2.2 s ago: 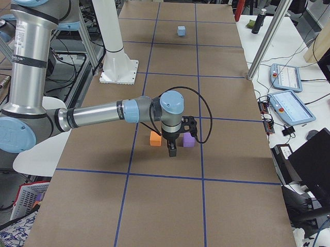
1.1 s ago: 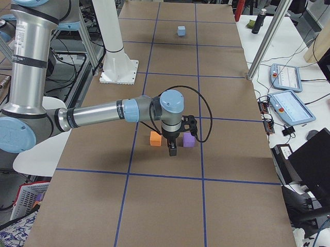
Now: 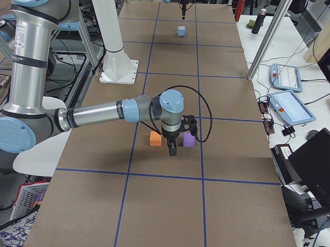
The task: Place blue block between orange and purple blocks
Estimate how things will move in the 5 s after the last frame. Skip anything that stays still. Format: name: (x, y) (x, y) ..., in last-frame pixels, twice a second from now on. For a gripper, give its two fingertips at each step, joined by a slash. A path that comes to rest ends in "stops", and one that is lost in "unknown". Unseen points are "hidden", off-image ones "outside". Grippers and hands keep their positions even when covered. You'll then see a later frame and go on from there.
light blue block: (181, 31) (181, 31) (181, 31) (182, 31) (184, 34) (188, 39) (183, 54) (182, 61) (182, 67) (181, 72) (181, 72)
robot's left gripper: (184, 17)/(183, 21) (182, 25)/(182, 30) (181, 27)/(181, 33) (181, 31)/(181, 36) (185, 33)/(184, 36) (189, 40)/(188, 43) (183, 55)/(182, 59) (181, 68)/(181, 73) (182, 67)/(181, 74) (185, 46)/(183, 53) (191, 21)/(187, 27)
robot's right gripper: (169, 137)/(172, 153) (169, 137)/(172, 154) (169, 137)/(172, 154) (169, 137)/(172, 154) (169, 137)/(172, 153) (171, 136)/(174, 153) (171, 136)/(174, 152) (171, 136)/(174, 152) (171, 136)/(174, 152) (175, 131)/(178, 147) (185, 107)/(186, 122)

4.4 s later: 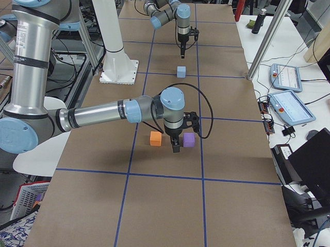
light blue block: (181, 72) (181, 72) (181, 72) (181, 72) (181, 72) (181, 72) (181, 72) (184, 73) (186, 75) (184, 93) (176, 122)
robot's left gripper: (184, 52)/(183, 60) (189, 26)/(186, 32) (195, 4)/(191, 8) outside outside stops
robot's right gripper: (173, 134)/(176, 150) (183, 114)/(185, 129) (186, 84)/(186, 97) (178, 66)/(177, 76) (181, 61)/(181, 69) (181, 68)/(181, 75) (180, 70)/(180, 76) (180, 70)/(181, 75) (185, 72)/(185, 78) (182, 91)/(183, 98) (175, 121)/(175, 128)

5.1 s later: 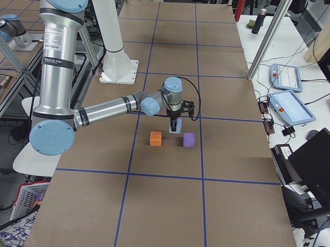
light blue block: (175, 126) (173, 132) (172, 137) (172, 138) hidden hidden hidden hidden hidden hidden hidden
robot's right gripper: (174, 124)/(174, 131) (174, 131)/(173, 139) (172, 134)/(172, 141) (172, 128)/(172, 140) (175, 130)/(177, 144) (168, 147)/(172, 163) (164, 150)/(168, 167) stops

